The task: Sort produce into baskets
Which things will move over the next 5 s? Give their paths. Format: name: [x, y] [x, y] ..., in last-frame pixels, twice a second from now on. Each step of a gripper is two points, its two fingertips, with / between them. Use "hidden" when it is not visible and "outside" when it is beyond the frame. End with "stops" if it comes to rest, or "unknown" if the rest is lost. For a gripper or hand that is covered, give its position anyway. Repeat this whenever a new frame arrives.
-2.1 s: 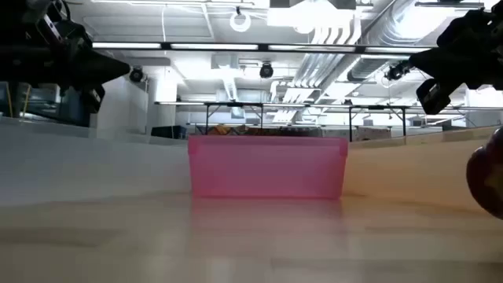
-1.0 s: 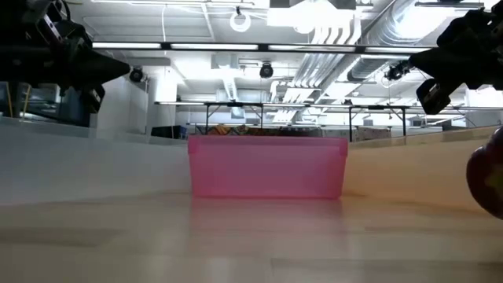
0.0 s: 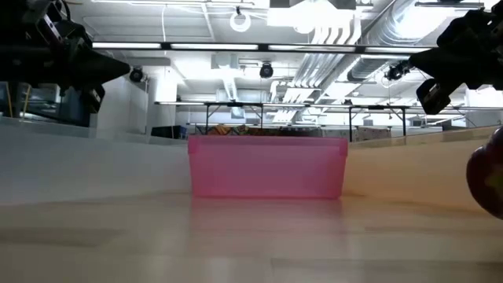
yellow lemon: hidden hidden hidden hidden hidden hidden hidden hidden [112, 123] [196, 104] [286, 179]
robot's left gripper: [129, 71]/[129, 71] [129, 69]/[129, 69] [139, 23]/[139, 23] [121, 85]/[130, 85] [90, 123]/[100, 124] [67, 149]/[64, 155] [84, 161]/[79, 168] [62, 174]/[54, 182] [80, 141]/[78, 143] [205, 106]/[210, 100] [250, 104]/[258, 90]

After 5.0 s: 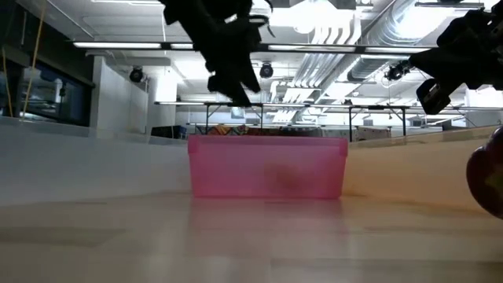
yellow lemon: [286, 179] [300, 178] [294, 180] stops
yellow-orange citrus fruit: hidden hidden hidden hidden hidden hidden hidden [317, 116] [282, 104] [276, 104] [221, 179]
robot's left gripper: [250, 104]/[258, 90] [220, 64]/[229, 46] [193, 59]/[203, 40] [189, 50]/[198, 31] [166, 19]/outside [164, 17]/outside [165, 16]/outside outside stops
robot's right gripper: [412, 62]/[412, 62] [399, 67]/[399, 67] [401, 37]/[401, 37] [362, 82]/[364, 85] [347, 145]/[360, 150] [362, 171]/[367, 170] [375, 178]/[378, 177] [291, 88]/[297, 99] [263, 103]/[270, 119] [262, 102]/[271, 120] [262, 89]/[281, 115]

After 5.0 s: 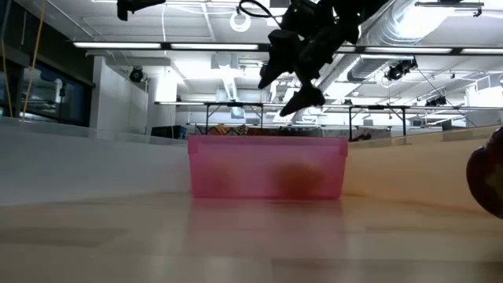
robot's left gripper: [166, 0]/outside [166, 0]/outside outside outside outside outside outside outside outside outside outside
robot's right gripper: [262, 89]/[281, 115] [316, 134]/[338, 140] [360, 153]/[394, 154] [371, 171]/[406, 170] [374, 181]/[405, 176] [361, 180]/[378, 179] [338, 156]/[354, 157] [291, 90]/[300, 106] [273, 108]/[284, 129] [247, 29]/[259, 65] outside/[254, 34]

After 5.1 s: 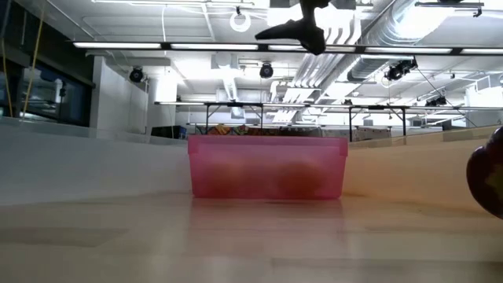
robot's left gripper: outside outside outside outside outside outside outside [201, 34]/[205, 6] [245, 102]/[259, 91] [251, 106]/[268, 83] [196, 24]/outside
robot's right gripper: outside/[257, 36] outside/[263, 42] [255, 3]/[268, 47] [255, 3]/[268, 47] [259, 6]/[270, 50] [263, 12]/[273, 54] [262, 10]/[272, 53] outside outside/[303, 17] outside/[325, 30] outside

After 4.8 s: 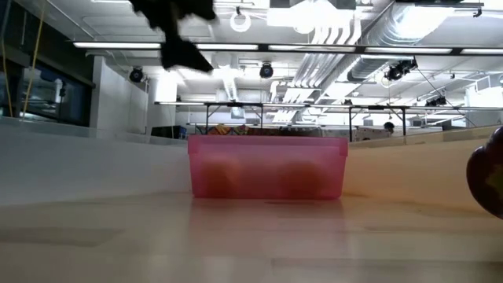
robot's left gripper: [211, 69]/[213, 21] [192, 14]/outside [191, 16]/outside [191, 15]/outside [191, 15]/outside outside outside outside outside outside outside
robot's right gripper: outside outside outside outside outside outside [367, 7]/[375, 21] [269, 82]/[279, 85] [262, 90]/[284, 107] outside/[319, 12] outside

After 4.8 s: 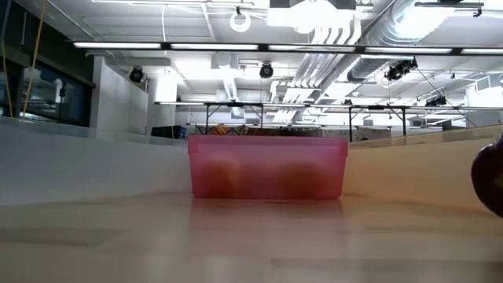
dark red apple: [501, 175] [501, 175] [501, 175] [501, 175] [493, 141] [478, 83] [462, 26] [470, 81] [466, 111] [457, 139] [440, 174]
robot's right gripper: outside outside outside outside/[492, 81] outside/[491, 170] outside/[501, 180] outside/[444, 42] [458, 75]/[453, 95] [479, 111]/[473, 125] [447, 113]/[467, 131] [371, 91]/[410, 110]

